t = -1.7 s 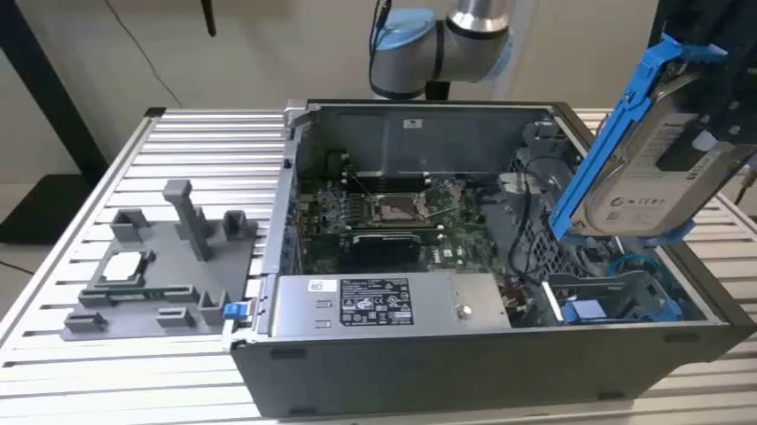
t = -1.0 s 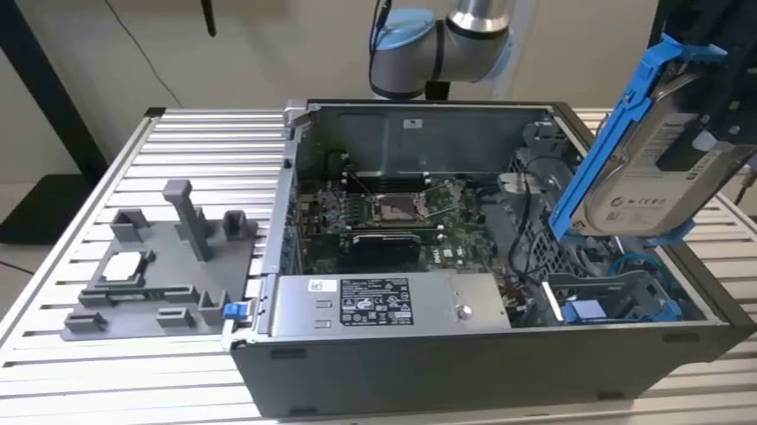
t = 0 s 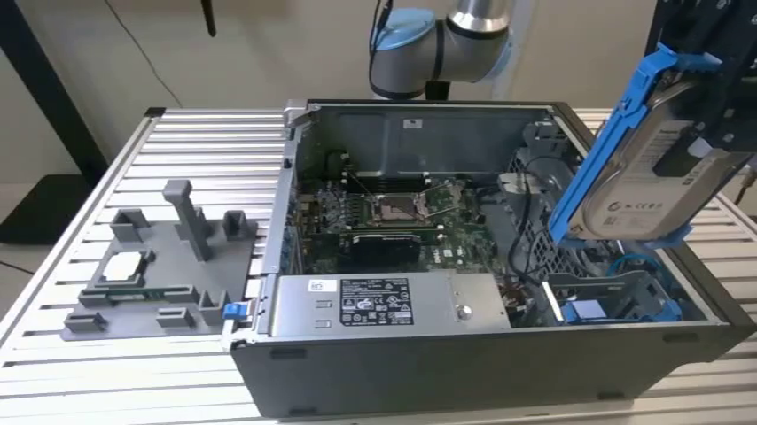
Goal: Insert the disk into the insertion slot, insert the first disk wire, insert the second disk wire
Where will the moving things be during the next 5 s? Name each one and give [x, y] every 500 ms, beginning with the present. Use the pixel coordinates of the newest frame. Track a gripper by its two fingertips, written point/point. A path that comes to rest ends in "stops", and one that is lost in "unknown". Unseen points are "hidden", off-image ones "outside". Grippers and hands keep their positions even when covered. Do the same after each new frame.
hard disk in blue caddy: [646, 159] [644, 162] [645, 165] [648, 168] [647, 170] [645, 172] [644, 175] [641, 178] [639, 181] stops
gripper: [658, 162]/[658, 162] [657, 165]/[657, 165] [657, 167]/[657, 167] [661, 171]/[661, 171] [659, 175]/[659, 175] [659, 175]/[659, 175] [657, 178]/[657, 178] [654, 182]/[654, 182] [652, 185]/[652, 185] stops

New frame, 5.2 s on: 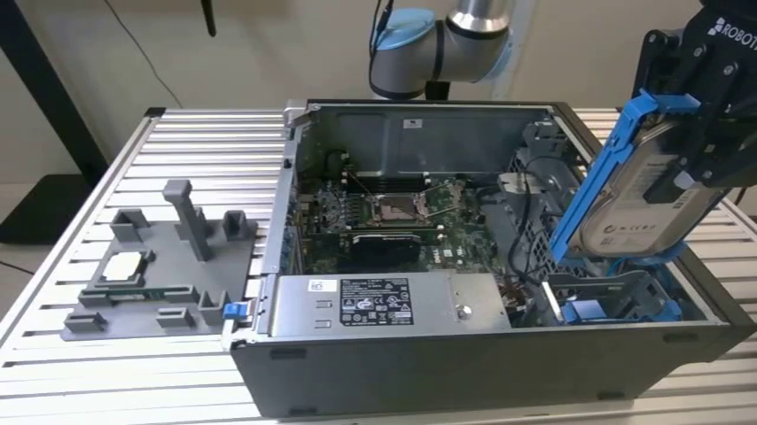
hard disk in blue caddy: [636, 184] [635, 186] [633, 188] [630, 194] [628, 198] [628, 203] [631, 208] [630, 213] [629, 218] [629, 223] [628, 228]
gripper: [651, 187]/[651, 187] [649, 189]/[649, 189] [647, 192]/[647, 192] [645, 196]/[645, 196] [642, 202]/[642, 202] [643, 206]/[643, 206] [648, 209]/[648, 209] [645, 214]/[645, 214] [644, 221]/[644, 221] [647, 226]/[647, 226] [646, 232]/[646, 232]

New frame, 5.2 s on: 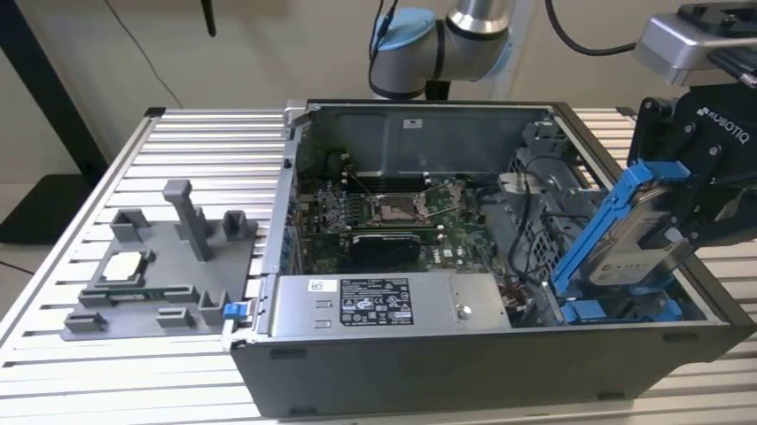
hard disk in blue caddy: [628, 230] [624, 237] [619, 243] [615, 249] [608, 264] [597, 292] stops
gripper: [644, 233]/[644, 233] [641, 238]/[641, 238] [636, 244]/[636, 244] [631, 251]/[631, 251] [627, 256]/[627, 256] [612, 208]/[667, 282] [623, 191]/[682, 266] [618, 183]/[676, 255] [608, 177]/[662, 246] [598, 174]/[648, 240] [595, 177]/[645, 241]

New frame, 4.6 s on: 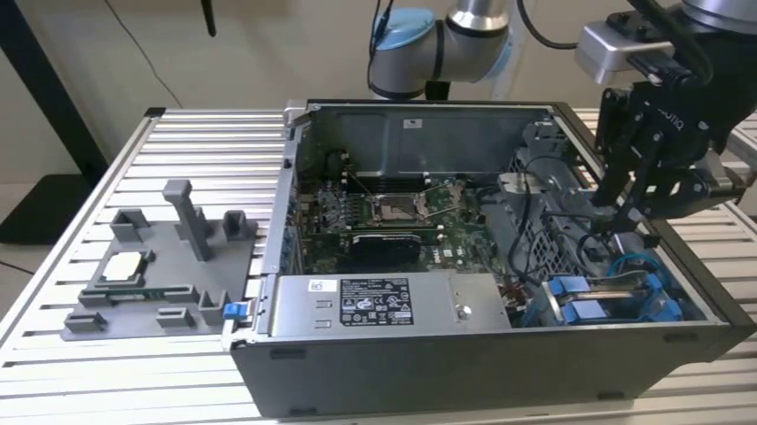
gripper: [597, 174]/[647, 239] [595, 178]/[644, 242] [591, 181]/[640, 246] [587, 182]/[638, 246] [586, 183]/[638, 247] [586, 184]/[638, 248] [586, 184]/[638, 248] [605, 223]/[605, 223] stops

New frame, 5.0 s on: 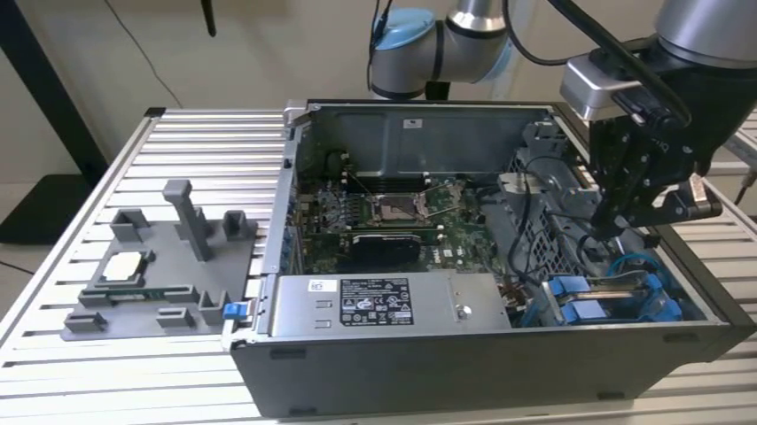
black disk cable with connector: [585, 221] [587, 223] [589, 226] [591, 228] [592, 231] [594, 233] [595, 235] stops
gripper: [608, 226]/[608, 226] [612, 230]/[612, 230] [616, 235]/[616, 235] [620, 241]/[620, 241] [623, 245]/[623, 245] [625, 249]/[625, 249] [627, 252]/[627, 252] [629, 255]/[629, 255] stops

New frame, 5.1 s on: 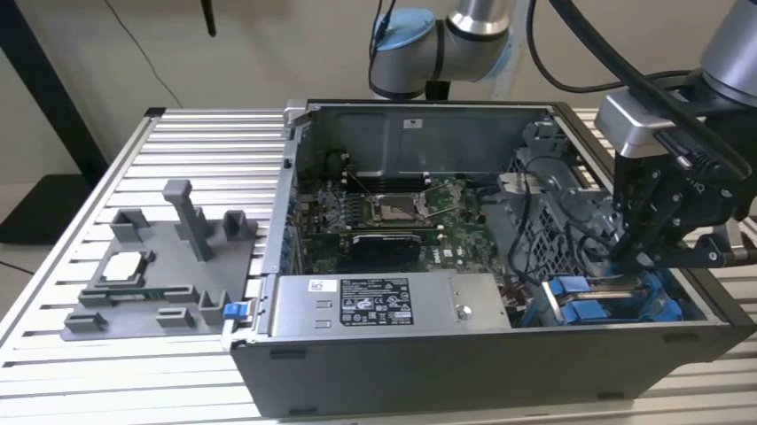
gripper: [628, 261]/[628, 261] [634, 262]/[634, 262] [645, 263]/[645, 263] [645, 262]/[645, 262] [645, 263]/[645, 263] [645, 264]/[645, 264] [641, 263]/[641, 263] [641, 264]/[641, 264] [639, 265]/[639, 265] stops

